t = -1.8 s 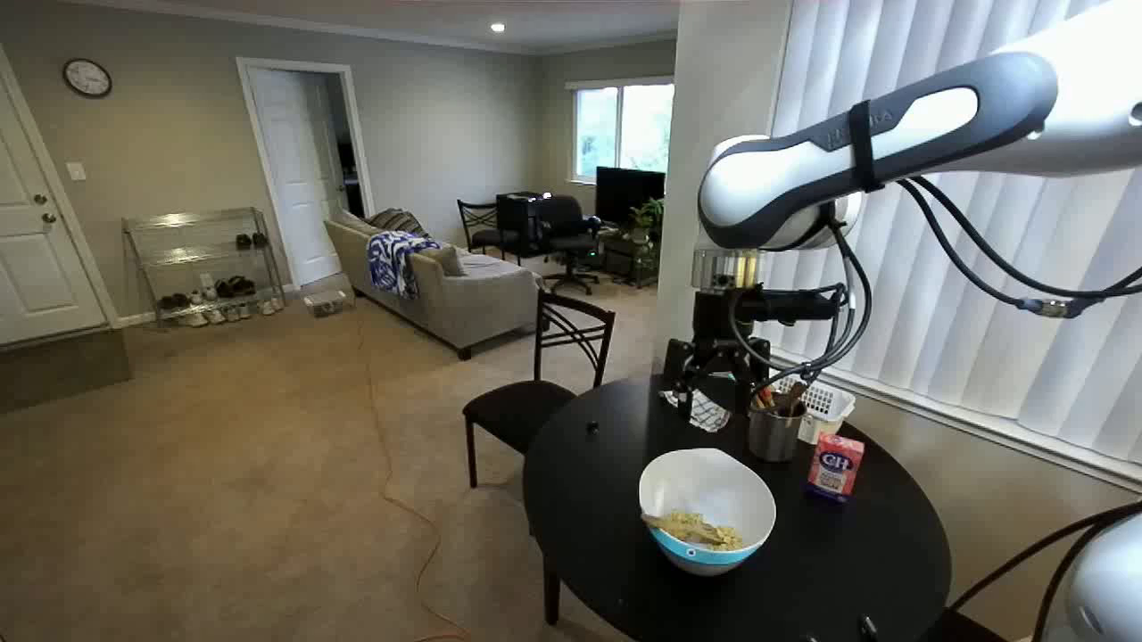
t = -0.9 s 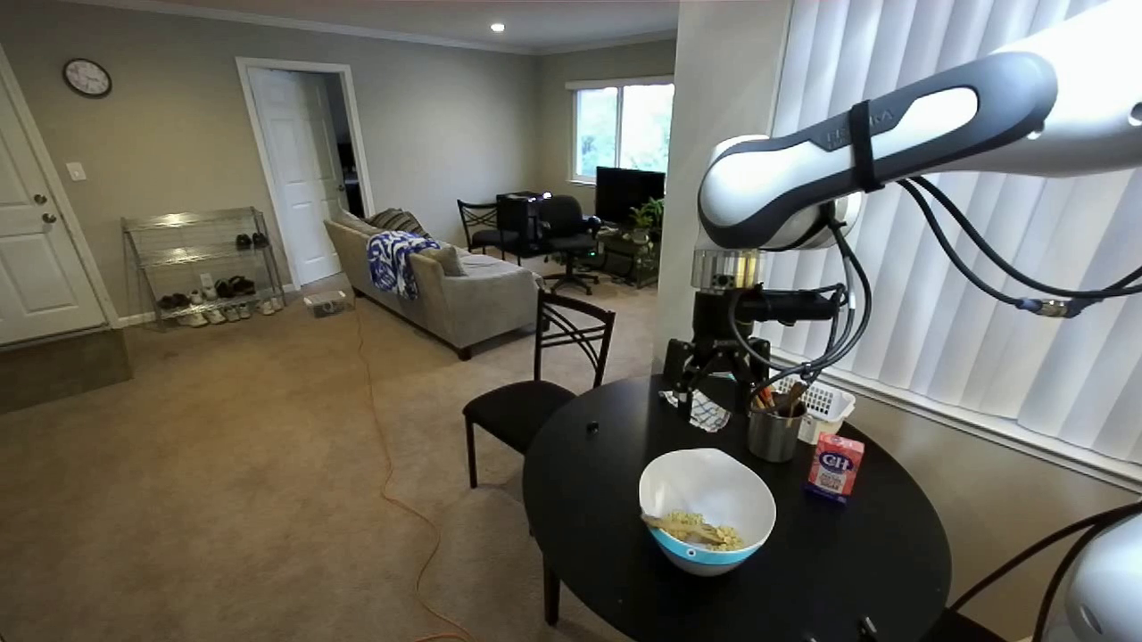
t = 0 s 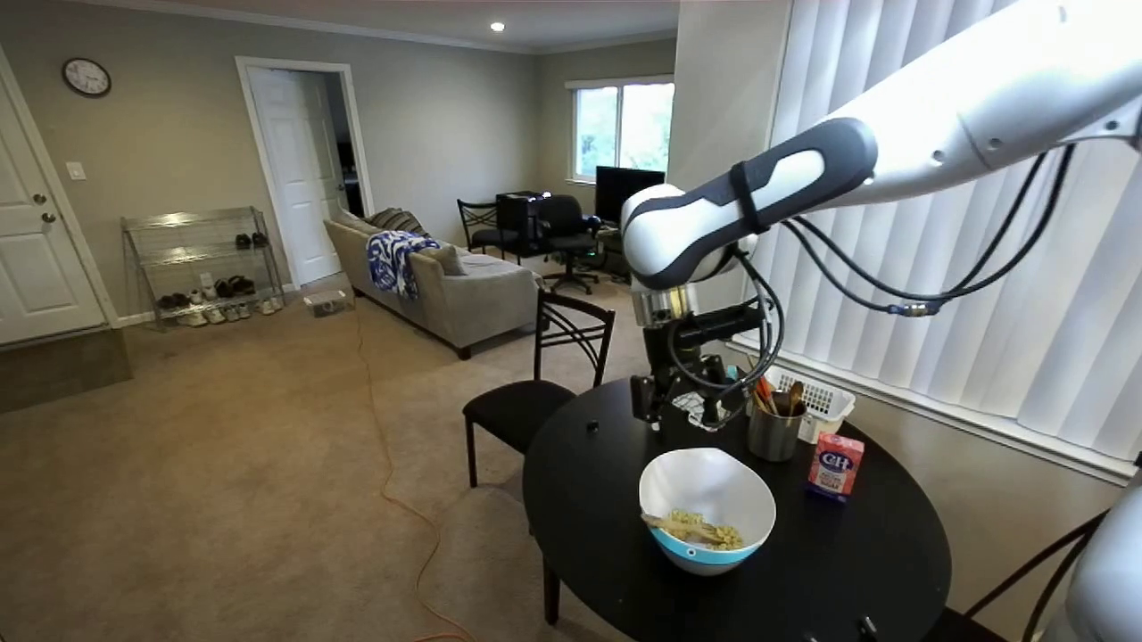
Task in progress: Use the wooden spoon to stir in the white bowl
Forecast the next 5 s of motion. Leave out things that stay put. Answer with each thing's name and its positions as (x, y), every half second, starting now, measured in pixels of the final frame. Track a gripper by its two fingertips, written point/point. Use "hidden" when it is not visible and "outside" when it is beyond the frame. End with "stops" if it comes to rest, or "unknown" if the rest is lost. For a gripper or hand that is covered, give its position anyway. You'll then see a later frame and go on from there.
gripper: (712, 426)/(665, 445) (691, 436)/(649, 460) (690, 434)/(648, 458) (678, 420)/(649, 457) (665, 415)/(647, 459) (676, 430)/(661, 476) (674, 479)/(654, 521) (672, 482)/(652, 523) (654, 479)/(634, 522) (652, 489)/(634, 532) (664, 491)/(646, 532)

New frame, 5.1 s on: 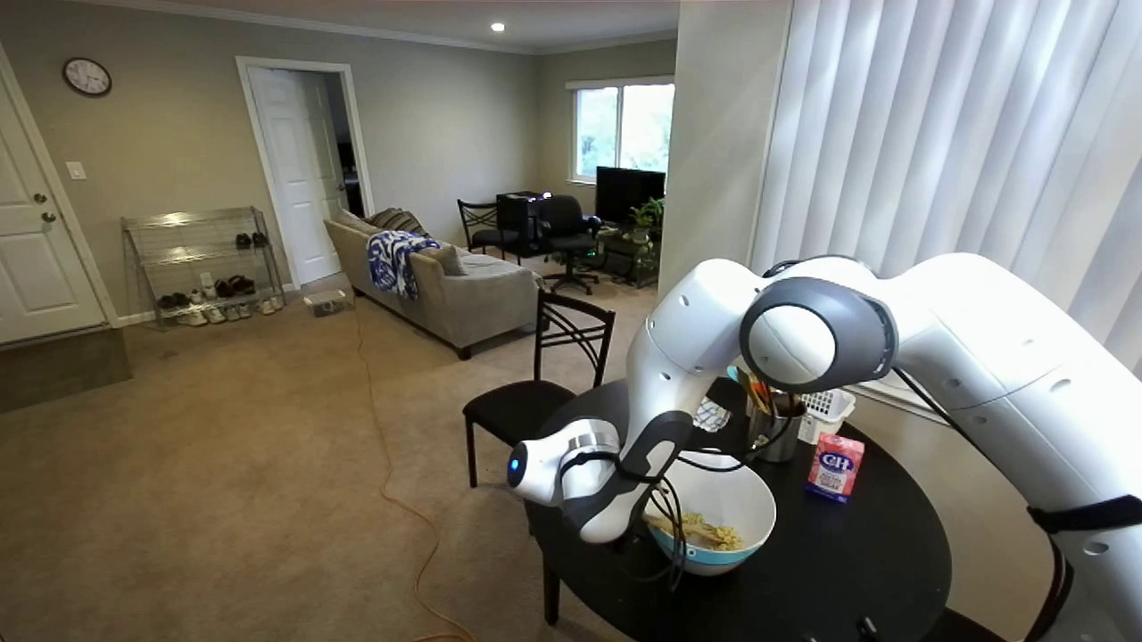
gripper: (664, 490)/(646, 531) (660, 499)/(647, 526) (655, 512)/(651, 518) (658, 512)/(655, 516) (663, 502)/(650, 524) (665, 498)/(648, 527) (668, 502)/(656, 523) (665, 511)/(662, 515) (660, 512)/(657, 517) (658, 496)/(654, 500) (671, 482)/(667, 486)

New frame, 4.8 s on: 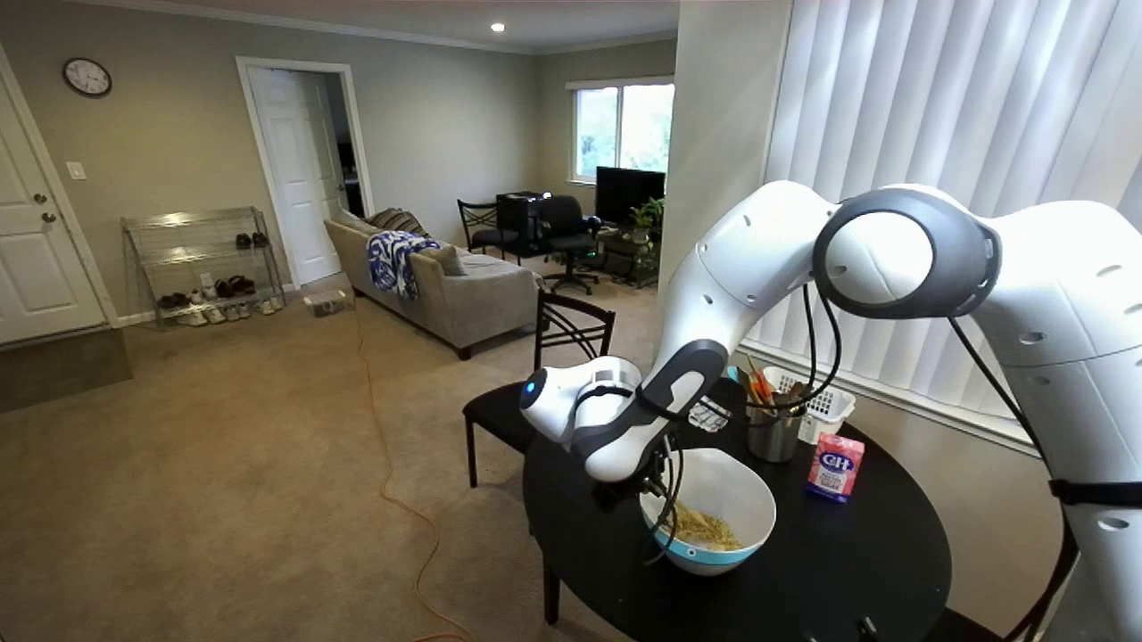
wooden spoon: (685, 519) (694, 512) (703, 506) (707, 503) (701, 499) (675, 496) (676, 494) (682, 495) (695, 502) (710, 505) (721, 504)
gripper: (662, 486)/(658, 490) (690, 477)/(685, 481) (700, 467)/(695, 469) (699, 467)/(694, 469) (695, 460)/(690, 461) (681, 465)/(675, 465) (689, 461)/(683, 460) (692, 469)/(687, 469) (704, 474)/(699, 475) (711, 478)/(706, 480) (725, 473)/(720, 474)

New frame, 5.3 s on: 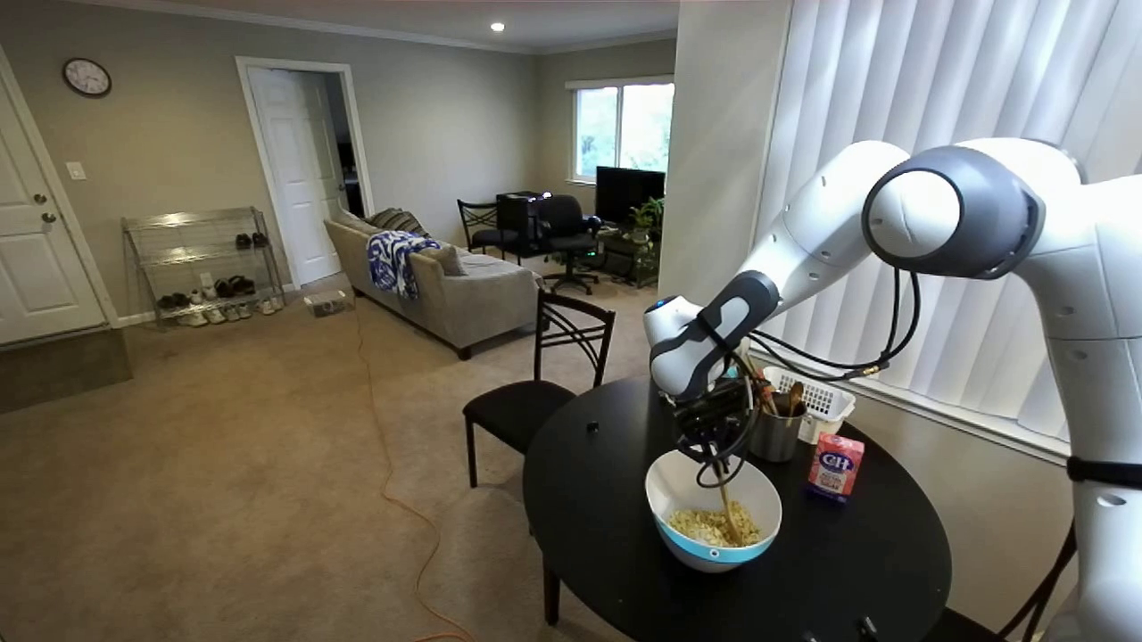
wooden spoon: (726, 503) (711, 490) (693, 486) (686, 485) (681, 488) (687, 493) (705, 503) (716, 505) (716, 502) (703, 498) (693, 493)
gripper: (725, 471)/(720, 473) (713, 465)/(708, 466) (697, 460)/(692, 462) (689, 464)/(684, 465) (689, 468)/(684, 469) (695, 473)/(690, 474) (714, 477)/(708, 479) (715, 478)/(710, 480) (715, 477)/(710, 479) (702, 481)/(697, 483) (693, 477)/(687, 478)

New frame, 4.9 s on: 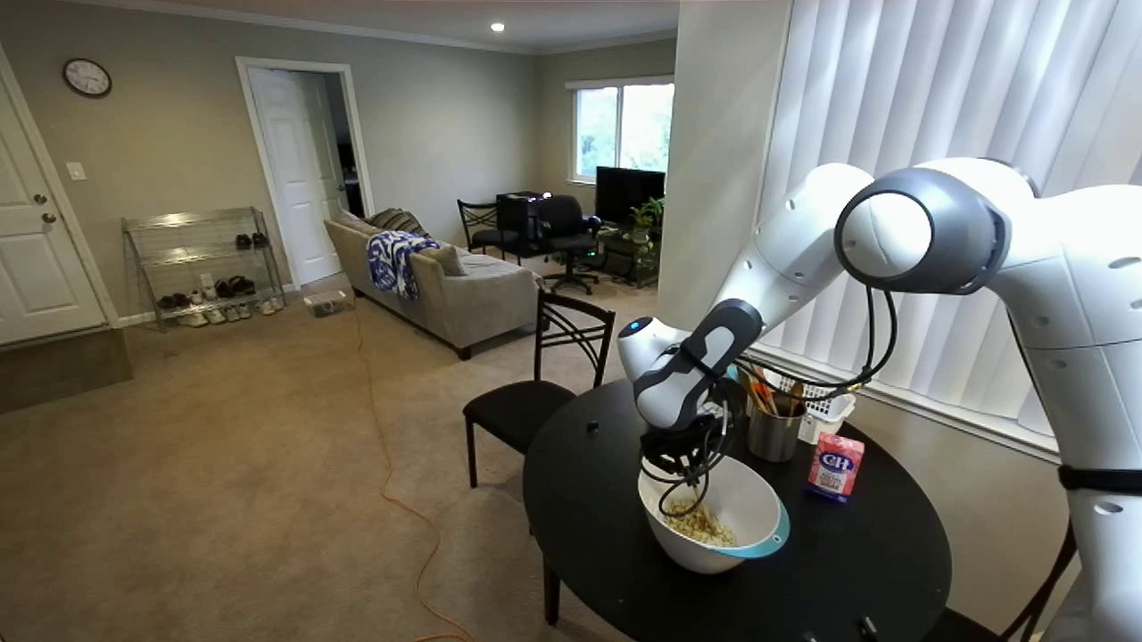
wooden spoon: (698, 496) (680, 485) (666, 477) (667, 478) (682, 482) (701, 488) (719, 494) (714, 495) (692, 488) (674, 484) (666, 491)
white bowl with blue handle: (712, 510) (702, 500) (690, 488) stops
gripper: (696, 480)/(691, 481) (684, 470)/(679, 471) (674, 468)/(669, 468) (679, 467)/(674, 468) (696, 487)/(692, 490) (707, 491)/(703, 494) (737, 488)/(734, 492) (735, 479)/(732, 483) (712, 473)/(709, 477) (697, 472)/(694, 476) (689, 478)/(685, 482)

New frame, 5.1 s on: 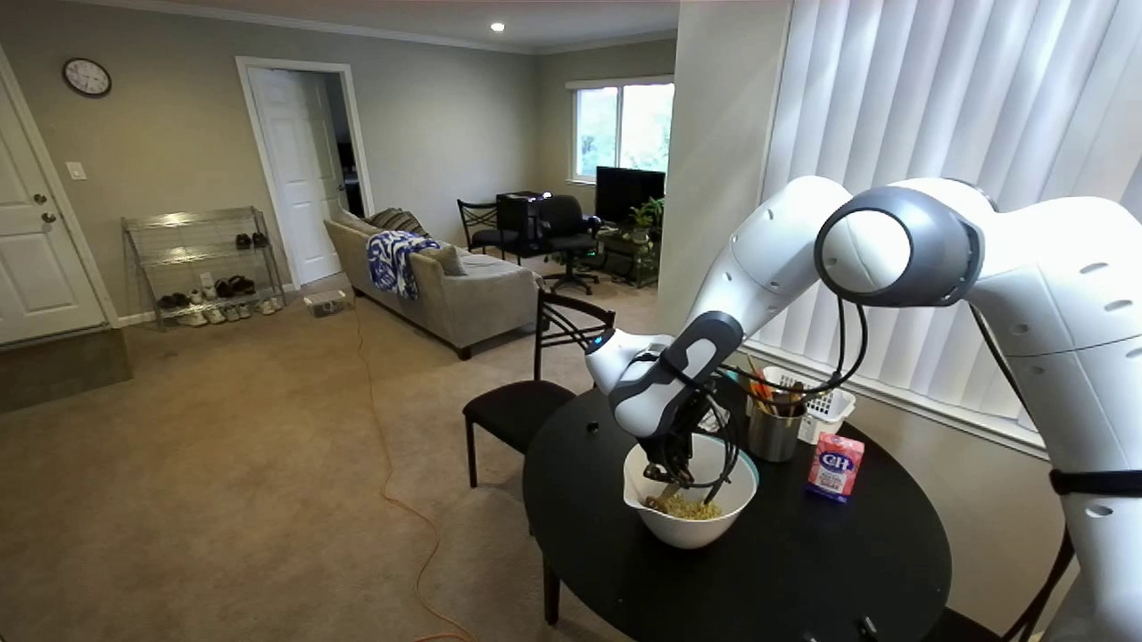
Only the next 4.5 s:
wooden spoon: (666, 492) (670, 498) (689, 503) (721, 500) (716, 488) (708, 483) (700, 485) (698, 488) (706, 484) (714, 480)
gripper: (690, 480)/(687, 485) (700, 487)/(698, 492) (729, 497)/(728, 502) (771, 477)/(771, 482) (757, 477)/(756, 482) (738, 474)/(737, 479) (726, 479)/(725, 484) (726, 480)/(725, 485) (733, 475)/(732, 480) (737, 457)/(738, 462)

